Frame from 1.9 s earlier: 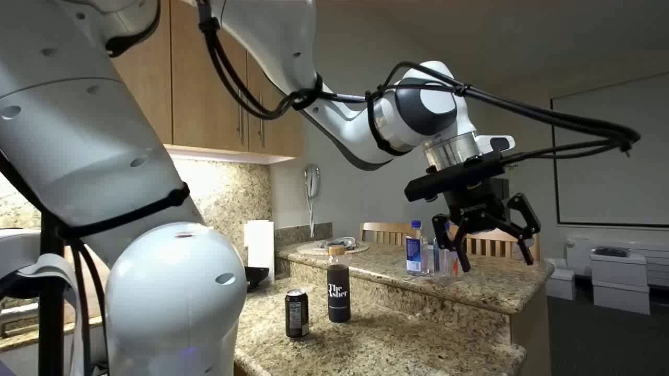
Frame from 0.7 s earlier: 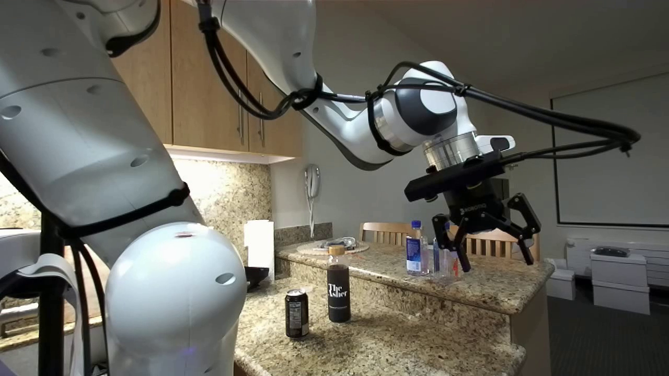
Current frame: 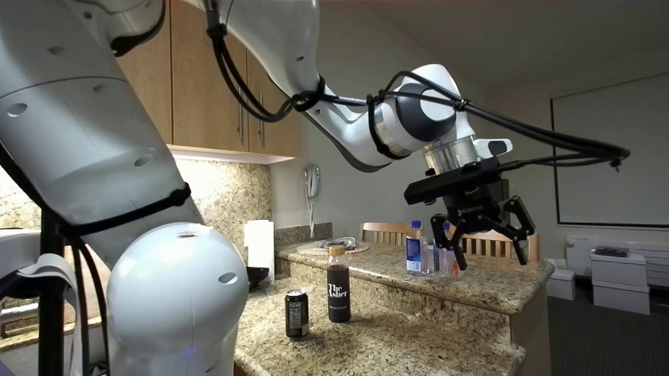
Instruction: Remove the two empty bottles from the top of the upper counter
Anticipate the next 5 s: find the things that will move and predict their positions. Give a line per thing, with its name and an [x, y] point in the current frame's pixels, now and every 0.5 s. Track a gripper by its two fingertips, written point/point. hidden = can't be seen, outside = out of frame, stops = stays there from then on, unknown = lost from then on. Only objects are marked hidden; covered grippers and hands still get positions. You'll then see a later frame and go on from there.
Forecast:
clear plastic bottle with blue cap and red flower label: [445, 254] [445, 254] [445, 254] [445, 254] [445, 254] [445, 254] [443, 253] [442, 251] [442, 249] [443, 247] [443, 240]
gripper: [523, 263]/[468, 269] [481, 256]/[439, 259] [456, 242]/[422, 244] [451, 219]/[420, 219] [449, 216]/[420, 216] [455, 230]/[425, 229] [451, 237]/[433, 235] [446, 234]/[435, 233] [446, 232]/[436, 232] [448, 227]/[438, 227] [450, 218]/[440, 218]

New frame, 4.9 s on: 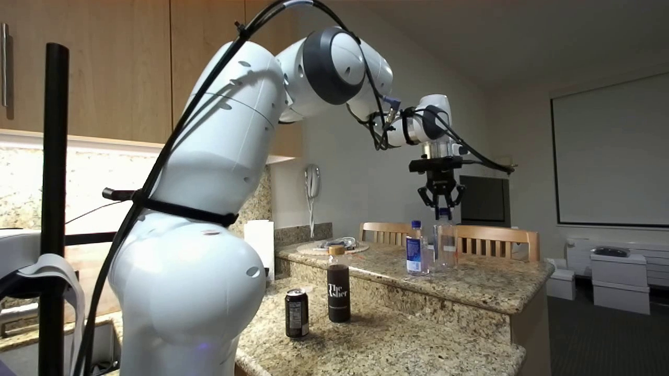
clear plastic bottle with blue cap and red flower label: [444, 240] [437, 241] [434, 264] [436, 310] [435, 322] [432, 336] [430, 339] stops
gripper: [450, 219]/[439, 219] [441, 214]/[430, 214] [438, 236]/[426, 236] [439, 280]/[426, 279] [439, 292]/[425, 289] [437, 303]/[423, 300] [440, 307]/[417, 301] [448, 304]/[408, 296] [452, 275]/[413, 271] [442, 242]/[406, 239] [440, 225]/[407, 223]

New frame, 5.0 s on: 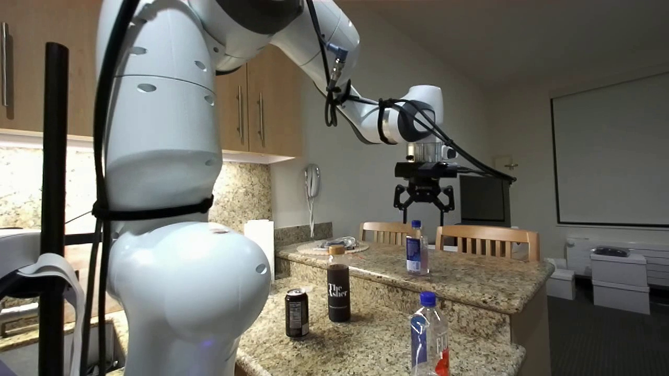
gripper: [440, 225]/[407, 223] [429, 223]/[399, 222] [429, 223]/[399, 222] [410, 223]/[383, 221] [416, 221]/[390, 224] [419, 216]/[394, 221] [430, 225]/[403, 227] [427, 226]/[401, 225] [426, 228]/[401, 226] [425, 236]/[405, 234] [422, 234]/[409, 233]

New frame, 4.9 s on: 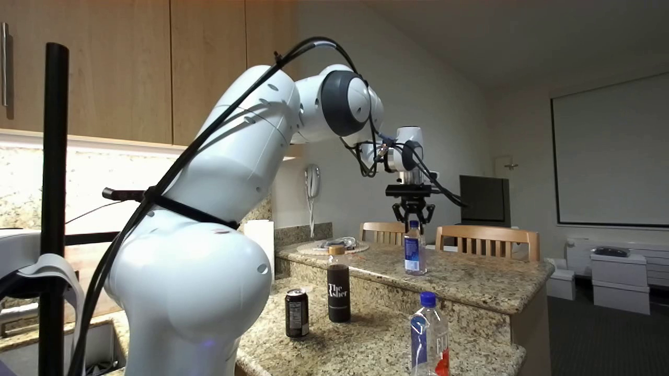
clear plastic bottle with blue cap and blue label: [415, 251] [414, 250] [413, 250] [412, 250] [412, 250] [412, 250] [412, 250] [412, 250] [409, 239] [403, 233] [388, 237]
gripper: [422, 234]/[409, 233] [420, 233]/[408, 232] [418, 233]/[406, 232] [416, 226]/[404, 225] [419, 222]/[402, 221] [420, 223]/[401, 222] [415, 226]/[406, 226] [415, 226]/[406, 225] [412, 214]/[403, 214] [407, 207]/[398, 207] [394, 211]/[384, 211]

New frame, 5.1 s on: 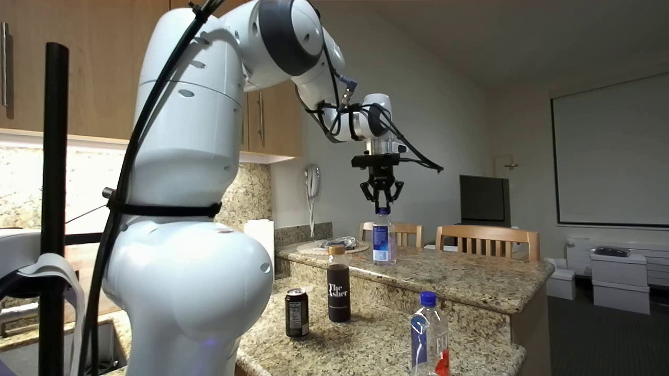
clear plastic bottle with blue cap and blue label: [384, 239] [371, 259] [364, 281] [367, 298] [370, 314] stops
gripper: [389, 213]/[379, 213] [376, 231]/[366, 231] [370, 252]/[359, 251] [361, 271]/[352, 269] [376, 279]/[367, 277] [378, 280]/[369, 277] [381, 277]/[365, 273] [384, 266]/[358, 261] [376, 259]/[350, 255] [371, 253]/[345, 250] [371, 253]/[345, 250]

